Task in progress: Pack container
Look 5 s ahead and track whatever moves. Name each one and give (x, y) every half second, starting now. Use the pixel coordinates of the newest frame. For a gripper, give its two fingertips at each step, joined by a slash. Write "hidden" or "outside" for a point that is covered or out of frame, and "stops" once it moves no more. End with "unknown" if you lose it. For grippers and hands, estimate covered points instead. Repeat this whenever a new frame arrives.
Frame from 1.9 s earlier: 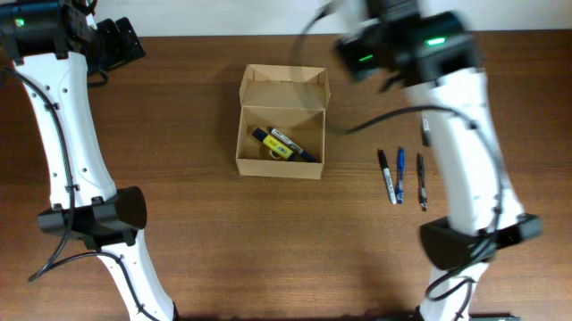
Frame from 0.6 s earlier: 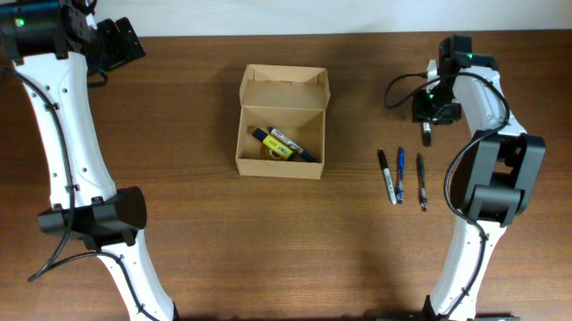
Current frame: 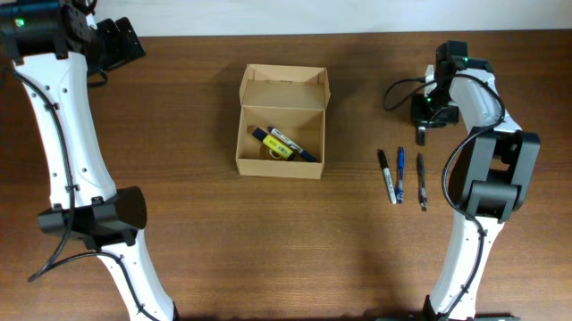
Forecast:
white marker with dark cap: (422, 119) (420, 117) hidden (288, 113) (287, 135) (288, 144) stops
robot's right gripper: (419, 125)/(422, 125) (415, 104)/(415, 104) (350, 54)/(350, 54) (288, 120)/(288, 119) (290, 141)/(290, 141) (290, 142)/(296, 132) (296, 83)/(302, 76) (413, 112)/(424, 111) (380, 167)/(390, 166) (380, 172)/(391, 171) (382, 175)/(390, 174)

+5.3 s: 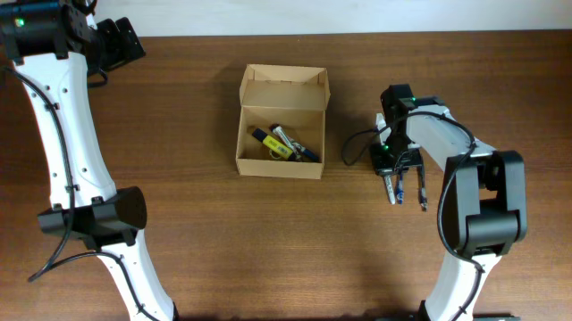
slim grey marker with black cap: (388, 177) (352, 162) (316, 148) (287, 136) hidden hidden (284, 145) stops
robot's right gripper: (385, 175)/(386, 174) (377, 91)/(378, 91) (294, 123)/(294, 123) (281, 137)/(281, 137) (278, 154)/(281, 142) (282, 123)/(292, 104) (350, 76)/(367, 63) (407, 143)/(422, 144) (398, 157)/(411, 159) (395, 166)/(407, 168) (401, 166)/(401, 166)

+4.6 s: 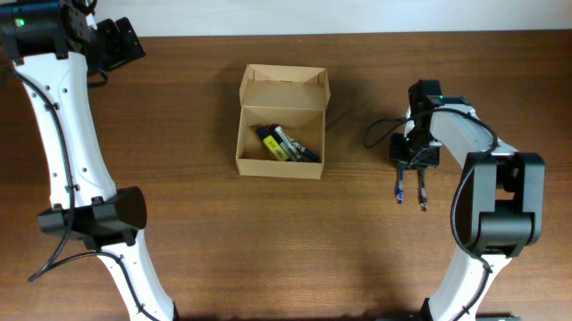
blue pen: (400, 176) (398, 173) (374, 86) (297, 126) (277, 136) (278, 142) (282, 134) (290, 131) stops
robot's right gripper: (398, 167)/(404, 168) (397, 162)/(397, 162) (363, 75)/(363, 75) (283, 123)/(283, 123) (264, 131)/(264, 131) (264, 140)/(264, 140) (273, 137)/(274, 134) (277, 143)/(283, 132) (404, 51)/(425, 42) (423, 164)/(438, 165) (418, 175)/(430, 176)

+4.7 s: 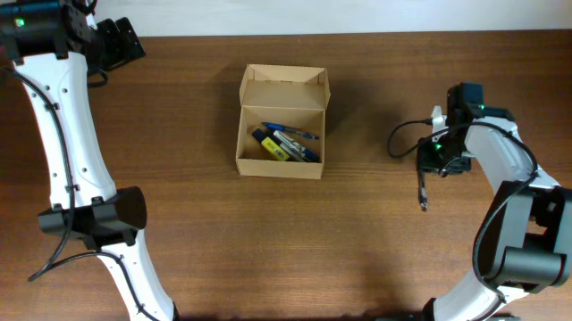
black pen: (422, 182) (421, 180) (420, 178) (355, 149) (290, 120) (288, 132) (288, 136) (290, 138) stops
robot's left gripper: (89, 75)/(136, 51) (89, 75)/(136, 51) (89, 75)/(136, 51) (89, 75)/(136, 51) (89, 75)/(136, 51) (89, 75)/(136, 51) (89, 75)/(136, 51) (89, 75)/(136, 51) (89, 75)/(136, 51) (116, 65)/(134, 55) (192, 53)/(193, 52)
robot's right gripper: (419, 169)/(435, 170) (417, 176)/(428, 178) (421, 173)/(421, 173) (389, 63)/(390, 63) (283, 117)/(283, 117) (275, 137)/(275, 136) (270, 146)/(270, 146) (271, 155)/(277, 140) (267, 84)/(278, 72) (346, 44)/(363, 38) (408, 58)/(408, 58)

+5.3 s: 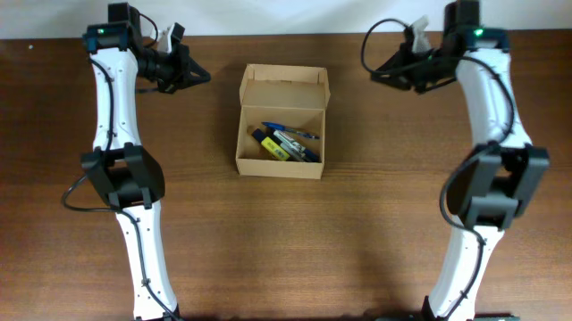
cardboard box with hinged lid: (282, 121) (282, 121) (282, 120) (283, 119) (282, 113) (281, 115) (281, 131) (281, 141) stops
robot's left gripper: (212, 76)/(212, 76) (224, 85)/(224, 85) (258, 91)/(258, 91) (261, 87)/(261, 87) (258, 77)/(258, 77) (252, 45)/(252, 45) (256, 68)/(256, 68) (261, 66)/(261, 66) (234, 62)/(234, 62) (251, 131)/(251, 131) (255, 148)/(255, 148)
robot's right gripper: (369, 79)/(369, 79) (351, 100)/(351, 100) (337, 100)/(337, 100) (335, 97)/(335, 97) (319, 84)/(319, 84) (315, 75)/(315, 75) (313, 80)/(313, 80) (302, 130)/(302, 130) (325, 126)/(325, 126) (326, 123)/(326, 123) (321, 148)/(321, 148)

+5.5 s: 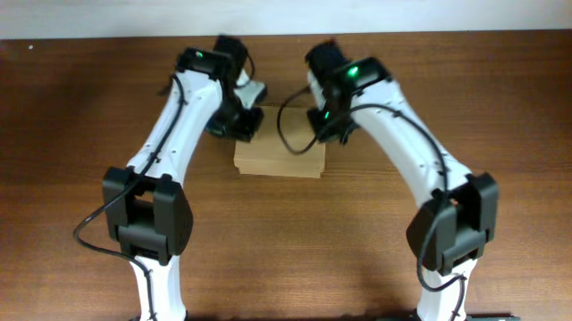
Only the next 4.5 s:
robot's left gripper: (249, 136)/(249, 136) (172, 31)/(188, 33) (96, 16)/(160, 20) stops
robot's right gripper: (331, 127)/(331, 127) (466, 17)/(466, 17) (439, 18)/(503, 19) (439, 18)/(503, 19) (439, 18)/(503, 19) (464, 8)/(536, 10) (450, 154)/(513, 156) (428, 196)/(478, 203) (419, 204)/(466, 210) (411, 210)/(455, 217)

